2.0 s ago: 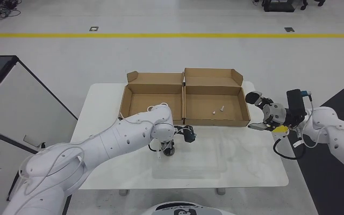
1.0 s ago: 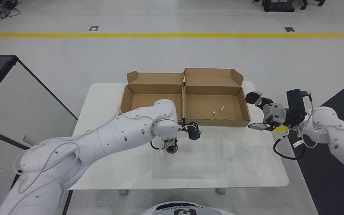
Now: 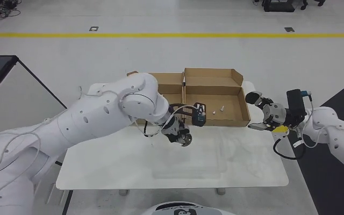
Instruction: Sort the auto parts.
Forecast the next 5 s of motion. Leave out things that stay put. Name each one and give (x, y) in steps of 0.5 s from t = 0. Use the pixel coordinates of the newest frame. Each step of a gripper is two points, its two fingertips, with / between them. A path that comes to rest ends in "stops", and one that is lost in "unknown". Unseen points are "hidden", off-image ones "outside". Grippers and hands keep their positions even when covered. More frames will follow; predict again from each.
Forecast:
round metal flange: (185, 139) (176, 130) (174, 118) (182, 110) (180, 107) (176, 107) (171, 102) (161, 96) (157, 101) (129, 104) (83, 104)
robot's left gripper: (183, 135)/(183, 141) (175, 126)/(175, 132) (174, 114)/(173, 121) (181, 106)/(179, 113) (179, 101)/(176, 111) (178, 101)/(174, 111) (173, 93)/(169, 104) (154, 84)/(145, 97) (142, 82)/(132, 96) (141, 94)/(130, 108) (81, 93)/(63, 110)

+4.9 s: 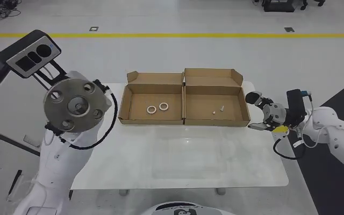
round metal flange: (76, 105) (111, 98) (140, 96) (126, 97) (113, 97) (99, 97) (148, 86) (167, 80) (168, 76) (168, 72) (162, 77)
robot's left gripper: (86, 93)/(68, 110) (118, 89)/(105, 103) (142, 89)/(134, 100) (103, 87)/(89, 102) (106, 88)/(92, 102) (106, 87)/(92, 102) (162, 87)/(154, 98) (182, 61)/(180, 69) (182, 75)/(182, 82) (173, 63)/(174, 68) (156, 76)/(158, 81)

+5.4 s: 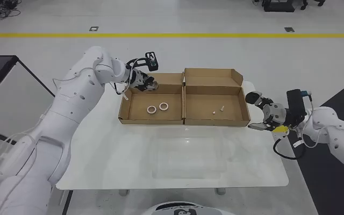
round metal flange: (153, 85) (149, 91) (145, 97) (143, 99) (143, 99) (143, 99) (143, 101) (140, 106) (140, 108) stops
robot's left gripper: (151, 83)/(153, 88) (144, 94)/(145, 98) (142, 96)/(143, 100) (142, 96)/(143, 101) (142, 96)/(143, 101) (142, 96)/(143, 101) (142, 98)/(143, 102) (139, 104)/(140, 108) (139, 105)/(141, 109) (138, 106)/(140, 110) (133, 97)/(142, 116)

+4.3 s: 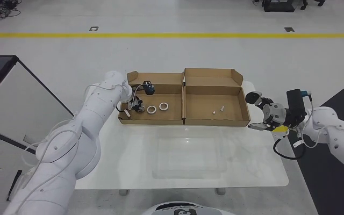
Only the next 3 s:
robot's left gripper: (138, 105)/(140, 109) (136, 102)/(141, 115) (136, 90)/(145, 111) (150, 79)/(157, 102) (140, 80)/(145, 106) (124, 85)/(129, 115) (124, 85)/(129, 115)

